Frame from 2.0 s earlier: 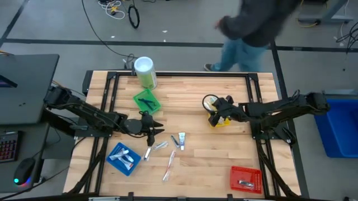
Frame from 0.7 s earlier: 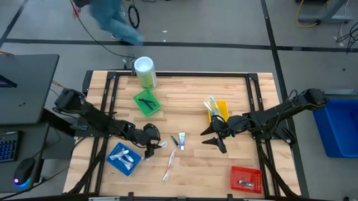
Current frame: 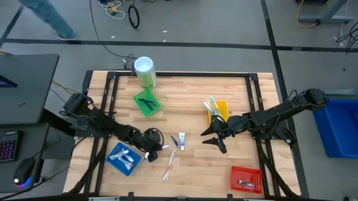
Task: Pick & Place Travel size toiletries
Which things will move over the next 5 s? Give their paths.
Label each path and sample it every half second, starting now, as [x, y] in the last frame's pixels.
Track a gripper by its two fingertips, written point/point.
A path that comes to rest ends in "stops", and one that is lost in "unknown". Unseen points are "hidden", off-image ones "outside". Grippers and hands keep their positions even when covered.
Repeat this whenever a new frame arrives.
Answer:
silver nail clipper: [162, 147] [179, 145] [186, 135] [187, 132] [187, 132] [195, 140] [225, 165] [244, 176] [243, 176] stops
robot's left gripper: [161, 147]/[162, 149] [178, 144]/[178, 147] [185, 135]/[185, 137] [185, 131]/[186, 134] [186, 130]/[186, 133] [185, 129]/[186, 134] [184, 125]/[186, 131] [183, 120]/[186, 126] [183, 121]/[186, 126] [183, 122]/[185, 128] [184, 130]/[185, 136]
robot's right gripper: [202, 142]/[201, 136] [199, 139]/[199, 133] [192, 138]/[192, 129] [189, 134]/[189, 129] [189, 133]/[189, 131] [194, 139]/[194, 138] [231, 166]/[231, 165] [249, 172]/[249, 170] [249, 175]/[249, 169] [244, 178]/[244, 172] [224, 172]/[220, 167]

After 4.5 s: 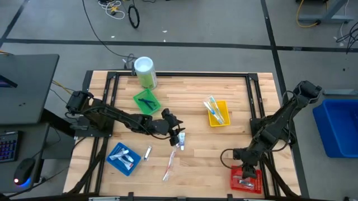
robot's left gripper: [183, 122]/[185, 128] [184, 130]/[185, 136] [177, 135]/[177, 141] [176, 135]/[176, 141] [179, 135]/[181, 140] [180, 135]/[183, 138] [180, 138]/[184, 141] [183, 138]/[186, 141] [182, 139]/[185, 143] [184, 140]/[187, 143] [184, 141]/[185, 142]
robot's right gripper: [244, 178]/[244, 172] [224, 172]/[220, 167] [206, 147]/[205, 139] [196, 140]/[197, 130] [194, 140]/[195, 131] [194, 139]/[195, 131] [195, 143]/[196, 135] [194, 146]/[194, 141] [188, 145]/[188, 143] stops

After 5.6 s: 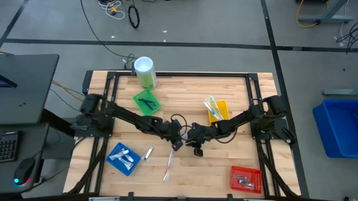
silver nail clipper: hidden hidden [172, 140] [172, 140] [172, 140] [172, 140] [172, 140] [174, 139] [186, 140] [211, 151] [229, 169]
small toothpaste tube: [183, 138] [158, 146] [133, 154] [128, 158] stops
robot's left gripper: [182, 139]/[182, 139] [155, 136]/[155, 136] [129, 154]/[129, 154] [124, 153]/[124, 154] [129, 151]/[129, 156] [142, 143]/[143, 149] [149, 141]/[150, 147] [150, 142]/[150, 147] [150, 142]/[150, 147] [154, 132]/[155, 137] [174, 133]/[175, 138]
robot's right gripper: [186, 145]/[186, 143] [185, 146]/[185, 143] [186, 148]/[185, 141] [184, 146]/[185, 138] [178, 140]/[180, 132] [172, 144]/[174, 136] [173, 144]/[174, 137] [174, 142]/[175, 138] [183, 139]/[184, 138] [221, 152]/[221, 151] [250, 181]/[250, 179]

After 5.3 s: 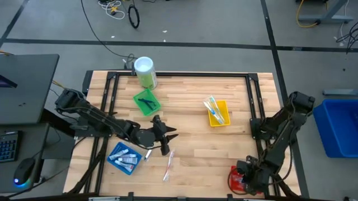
wrapped red toothbrush: [169, 165] [169, 165] [169, 165] [169, 165] [168, 165] [167, 156] [174, 136] [178, 116] [184, 113] [186, 113] [198, 112]
robot's left gripper: [176, 130]/[178, 134] [179, 136]/[180, 140] [177, 146]/[178, 152] [167, 159]/[170, 164] [170, 153]/[172, 159] [170, 152]/[171, 157] [178, 144]/[178, 144] [183, 111]/[183, 112] [192, 111]/[192, 111] [190, 109]/[191, 110] [186, 111]/[188, 115]
robot's right gripper: [243, 181]/[243, 179] [245, 184]/[246, 179] [234, 172]/[234, 168] [219, 142]/[219, 137] [218, 141]/[219, 136] [214, 142]/[215, 136] [204, 134]/[205, 128] [194, 121]/[195, 112] [178, 121]/[177, 112] [177, 117]/[177, 116] [188, 113]/[188, 113]

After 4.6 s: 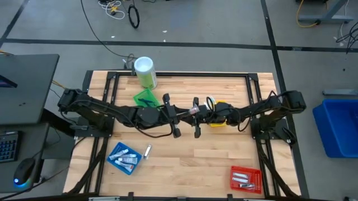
wrapped red toothbrush: [186, 113] [201, 112] [214, 108] [216, 109] stops
silver nail clipper: [147, 152] [147, 152] [147, 152] [147, 152] [147, 152] [147, 152] [147, 152] [147, 152] [147, 152] [157, 142] [171, 129]
robot's left gripper: [190, 110]/[190, 111] [184, 110]/[186, 115] [181, 115]/[184, 121] [181, 116]/[184, 122] [173, 125]/[176, 131] [154, 141]/[159, 145] [150, 148]/[154, 152] [147, 148]/[151, 152] [147, 149]/[151, 152] [155, 142]/[157, 143] [172, 136]/[173, 138]
robot's right gripper: [177, 117]/[177, 117] [193, 112]/[193, 112] [218, 113]/[219, 113] [219, 118]/[220, 117] [213, 115]/[216, 111] [195, 110]/[198, 104] [195, 113]/[198, 109] [196, 115]/[198, 111] [195, 115]/[198, 110] [193, 115]/[196, 109] [192, 124]/[193, 118]

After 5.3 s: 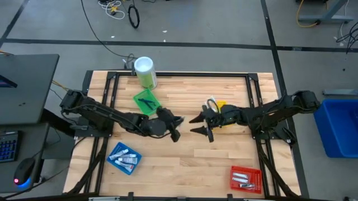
silver nail clipper: [179, 121] [185, 121] [186, 121] [197, 120] [224, 151] [240, 176] [243, 182] stops
robot's left gripper: [181, 119]/[182, 121] [190, 119]/[191, 121] [189, 119]/[190, 121] [186, 118]/[188, 123] [183, 117]/[185, 121] [182, 116]/[184, 120] [183, 117]/[185, 121] [179, 119]/[180, 124] [163, 115]/[163, 120] [141, 107]/[141, 111] [128, 106]/[127, 111]
robot's right gripper: [190, 130]/[189, 123] [185, 131]/[183, 123] [184, 126]/[184, 124] [189, 122]/[189, 121] [222, 154]/[221, 152] [247, 180]/[248, 179] [248, 183]/[248, 179] [240, 181]/[241, 178] [226, 146]/[225, 142] [236, 123]/[235, 119] [238, 122]/[237, 118]

